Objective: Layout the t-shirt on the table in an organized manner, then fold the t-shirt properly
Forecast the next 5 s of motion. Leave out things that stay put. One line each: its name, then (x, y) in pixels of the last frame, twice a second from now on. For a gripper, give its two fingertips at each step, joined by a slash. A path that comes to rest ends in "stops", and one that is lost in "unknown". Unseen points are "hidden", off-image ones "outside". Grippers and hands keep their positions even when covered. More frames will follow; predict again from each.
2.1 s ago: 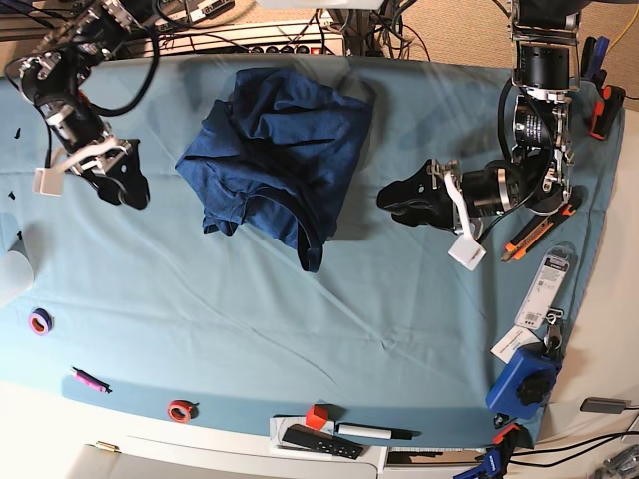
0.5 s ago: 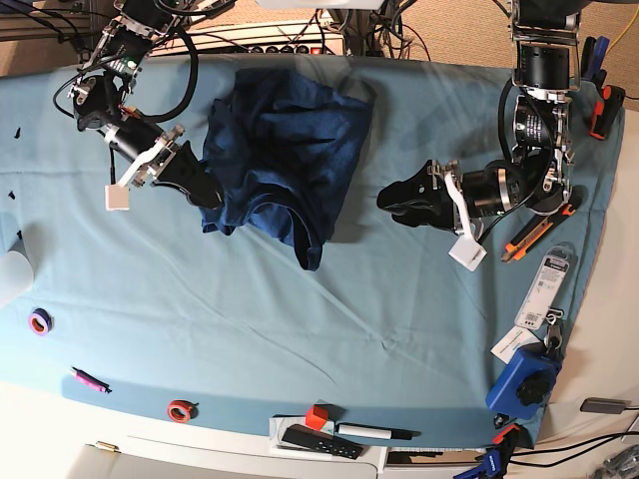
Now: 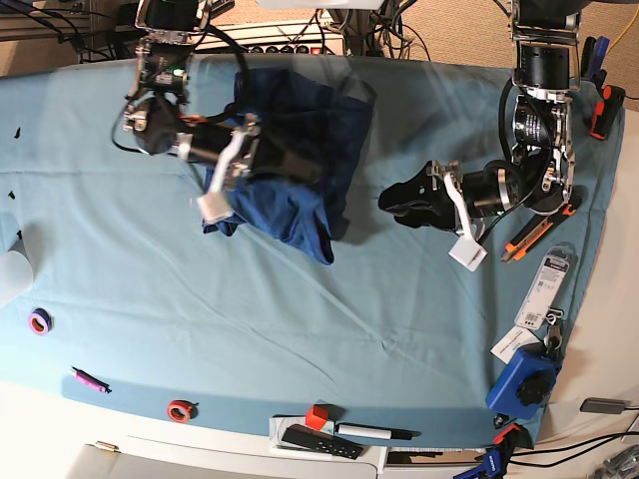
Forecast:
robot's left gripper: (401, 225)/(387, 213) (403, 228)/(388, 216) (404, 232)/(388, 221) (404, 232)/(388, 221) (403, 235)/(387, 223) (393, 235)/(377, 224) (393, 235)/(377, 224) (393, 234)/(378, 223) (394, 234)/(378, 222) (404, 204)/(386, 190) (408, 164)/(391, 152)
robot's right gripper: (313, 170)/(312, 171) (328, 139)/(327, 141) (336, 112)/(330, 125) (339, 123)/(333, 142) (159, 212)/(143, 213) (196, 216)/(182, 209) (208, 226)/(199, 216) (250, 218)/(235, 211) (265, 207)/(247, 203) (255, 200)/(249, 199) (255, 200)/(249, 198)

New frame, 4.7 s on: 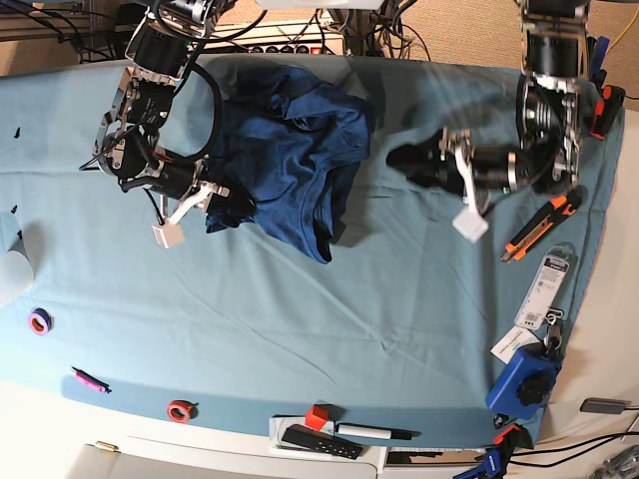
dark blue t-shirt: (287, 159) (287, 159) (285, 158) (283, 157) (272, 157) (212, 152) (158, 140) (153, 136) (155, 160) stops
robot's left gripper: (411, 191)/(393, 178) (405, 149)/(386, 133) (369, 138)/(346, 121) (333, 133)/(308, 113) (328, 131)/(323, 127) (252, 161)/(248, 157) (206, 169)/(202, 163) (200, 179)/(197, 174) (200, 209)/(196, 203) (207, 227)/(186, 196) (216, 251)/(197, 218)
robot's right gripper: (255, 200)/(249, 198) (255, 200)/(249, 198) (255, 200)/(249, 198) (255, 200)/(249, 198) (244, 201)/(239, 201) (192, 168)/(187, 166) (111, 145)/(107, 141) (113, 119)/(110, 115) (110, 145)/(108, 141) (111, 145)/(104, 134) (80, 152)/(71, 142)

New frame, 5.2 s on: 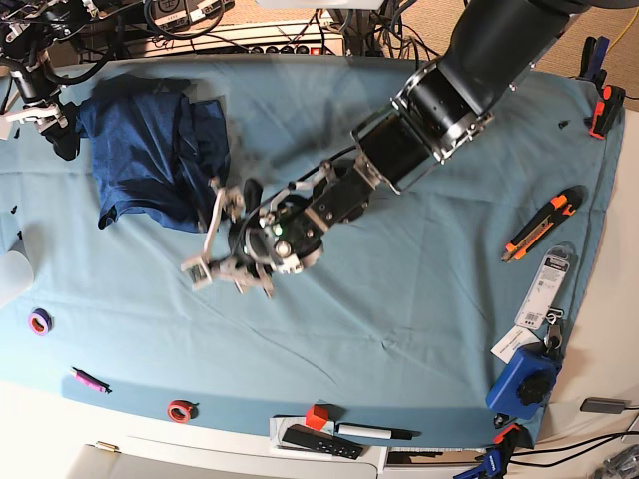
robot's left gripper: (220, 265)/(202, 231) (212, 275)/(212, 274) (187, 190)/(187, 190) (180, 183)/(180, 182) (173, 194)/(173, 194) (169, 201)/(169, 200) (166, 214)/(166, 213) (154, 198)/(154, 197) (195, 215)/(194, 214) (221, 251)/(221, 251) (219, 309)/(219, 308)
robot's right gripper: (80, 152)/(71, 142) (47, 161)/(46, 161) (81, 174)/(81, 174) (135, 153)/(135, 153) (141, 135)/(141, 135) (109, 156)/(108, 156) (101, 121)/(101, 120) (114, 116)/(114, 116) (117, 118)/(116, 118) (116, 119)/(116, 118) (66, 144)/(65, 144)

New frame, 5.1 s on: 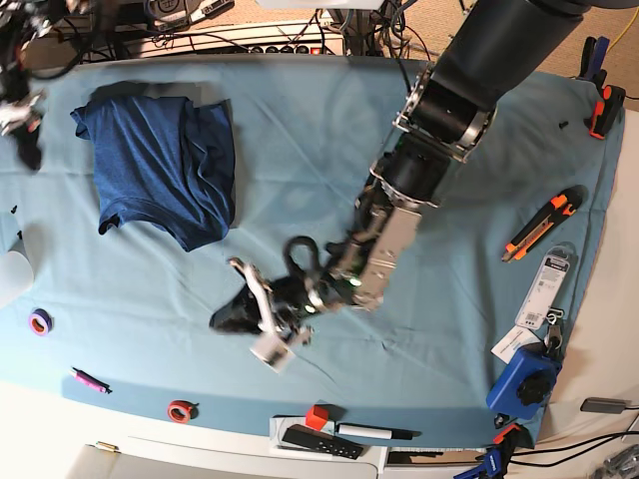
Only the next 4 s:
robot's left gripper: (219, 328)/(218, 327) (367, 318)/(367, 318) (423, 223)/(422, 222) (491, 112)/(491, 111) (489, 25)/(489, 25) (520, 42)/(520, 42) (527, 56)/(526, 56) (454, 40)/(453, 40) (447, 29)/(446, 29)
robot's right gripper: (47, 162)/(47, 162) (19, 197)/(19, 197) (61, 174)/(61, 174) (97, 73)/(97, 73) (134, 29)/(133, 29) outside (224, 1)/(224, 1) (229, 9)/(229, 9) (258, 24)/(258, 24)

